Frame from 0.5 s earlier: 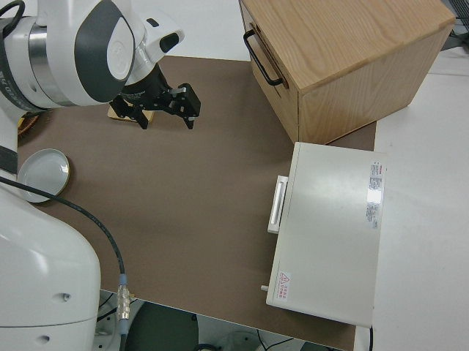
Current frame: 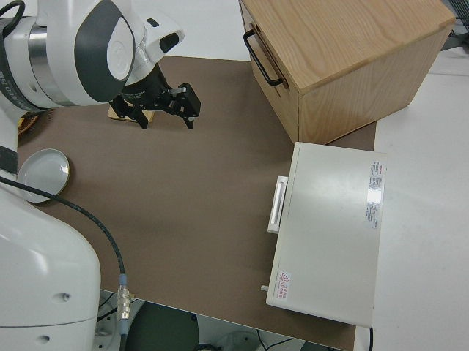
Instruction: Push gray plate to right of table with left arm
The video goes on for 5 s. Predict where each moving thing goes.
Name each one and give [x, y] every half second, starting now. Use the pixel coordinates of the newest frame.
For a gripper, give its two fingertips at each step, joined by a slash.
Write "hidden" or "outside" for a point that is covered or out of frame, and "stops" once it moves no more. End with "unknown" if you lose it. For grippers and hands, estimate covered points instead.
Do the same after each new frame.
gray plate: [43, 175] [43, 175] [43, 175] [43, 175] [43, 175] [43, 175] [44, 175] [52, 175] [68, 175] [93, 180] [125, 189]
left gripper: outside outside outside outside outside [26, 177]/[21, 181] [26, 177]/[23, 180] [34, 177]/[32, 179] [49, 178]/[47, 180] [73, 183]/[71, 185] [103, 193]/[101, 195]

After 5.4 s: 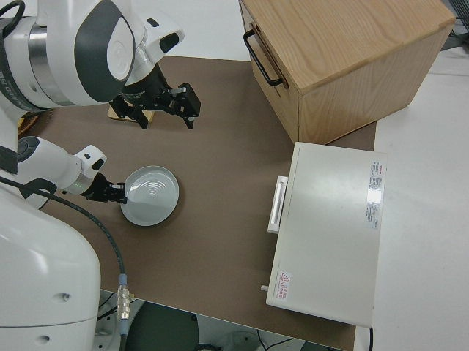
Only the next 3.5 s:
gray plate: [149, 195] [164, 203] [170, 205] stops
left gripper: [127, 200]/[125, 202] [141, 208]/[139, 210] [149, 209]/[140, 212] [153, 207]/[137, 213] outside outside outside outside

